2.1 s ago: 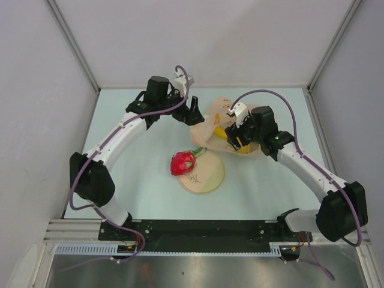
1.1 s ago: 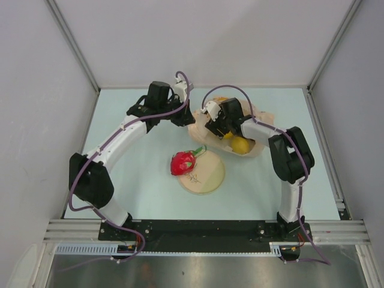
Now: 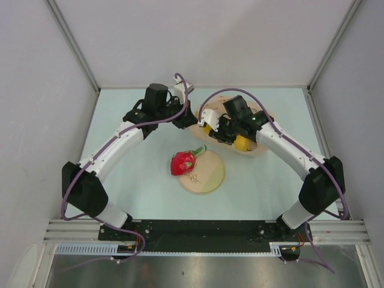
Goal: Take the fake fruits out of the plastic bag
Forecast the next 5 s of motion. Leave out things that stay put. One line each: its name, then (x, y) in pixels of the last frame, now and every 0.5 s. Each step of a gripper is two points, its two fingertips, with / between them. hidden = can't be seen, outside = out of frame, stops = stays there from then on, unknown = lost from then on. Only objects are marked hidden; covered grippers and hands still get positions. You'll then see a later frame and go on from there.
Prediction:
translucent peach plastic bag: (232, 126) (232, 126) (234, 125) (236, 125) (236, 125) (233, 125) (229, 128) (226, 129) stops
yellow banana: (217, 131) (223, 145) (205, 174) (201, 181) (198, 185) stops
yellow pear: (241, 143) (243, 145) hidden hidden (245, 144) (243, 145) (243, 147) (243, 148) (243, 150) (245, 149) (238, 151)
robot's left gripper: (198, 121)/(198, 121) (198, 121)/(198, 121) (202, 123)/(202, 123) (199, 119)/(199, 119) (195, 119)/(195, 119) (193, 120)/(193, 120) (193, 124)/(193, 124) (190, 131)/(190, 131) (187, 136)/(187, 136) (188, 138)/(188, 138) (189, 138)/(189, 138)
robot's right gripper: (220, 140)/(221, 133) (224, 153)/(225, 146) (211, 178)/(210, 171) (197, 193)/(198, 187) (194, 191)/(196, 185) (193, 196)/(198, 184) (209, 163)/(214, 152) (228, 150)/(232, 144) (236, 149)/(245, 139) (241, 149)/(252, 135) (231, 149)/(235, 136)

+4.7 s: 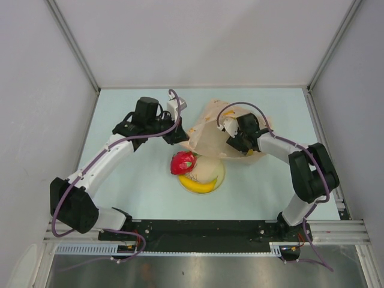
yellow pear: (246, 148) (231, 155) (219, 160) (212, 164) (211, 158) stops
robot's right gripper: (242, 148)/(249, 137) (222, 151)/(227, 138) (209, 167)/(214, 155) (203, 165)/(209, 155) (202, 159)/(206, 148) (205, 164)/(209, 147) (226, 139)/(230, 133) (253, 170)/(257, 165) (241, 139)/(246, 133) (247, 166)/(248, 163) (227, 137)/(230, 132)

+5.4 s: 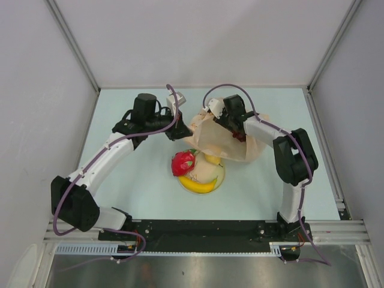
translucent peach plastic bag: (227, 131) (227, 131) (227, 131) (227, 131) (228, 116) (189, 95) (177, 102) (173, 112) (171, 117) stops
dark red grape bunch: (239, 133) (239, 133) (235, 132) (228, 130) (230, 107) (220, 123) (226, 125) (224, 148) (221, 170) (213, 167) (206, 171)
robot's left gripper: (192, 133)/(192, 133) (192, 135)/(192, 135) (192, 136)/(192, 136) (192, 135)/(192, 135) (194, 91)/(194, 91) (156, 70)/(156, 70) (157, 124)/(157, 124) (151, 129)/(151, 129) (150, 134)/(150, 134) (152, 135)/(152, 135) (152, 138)/(152, 138)
robot's right gripper: (227, 125)/(230, 120) (228, 126)/(230, 121) (232, 125)/(232, 125) (226, 120)/(226, 120) (216, 92)/(216, 92) (212, 89)/(212, 89) (215, 111)/(215, 111) (215, 141)/(215, 141) (212, 152)/(212, 152) (205, 156)/(205, 156) (195, 159)/(195, 159)

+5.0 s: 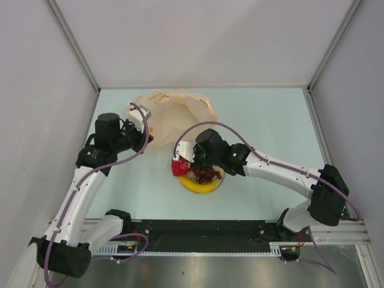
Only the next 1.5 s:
translucent peach plastic bag: (172, 118) (172, 119) (170, 118) (162, 115)
robot's left gripper: (152, 138)/(152, 138) (153, 140)/(153, 140) (152, 137)/(152, 137) (124, 110)/(136, 116)
robot's right gripper: (195, 159)/(195, 159) (196, 161)/(197, 152) (199, 143)/(205, 127) (241, 129)/(257, 117)

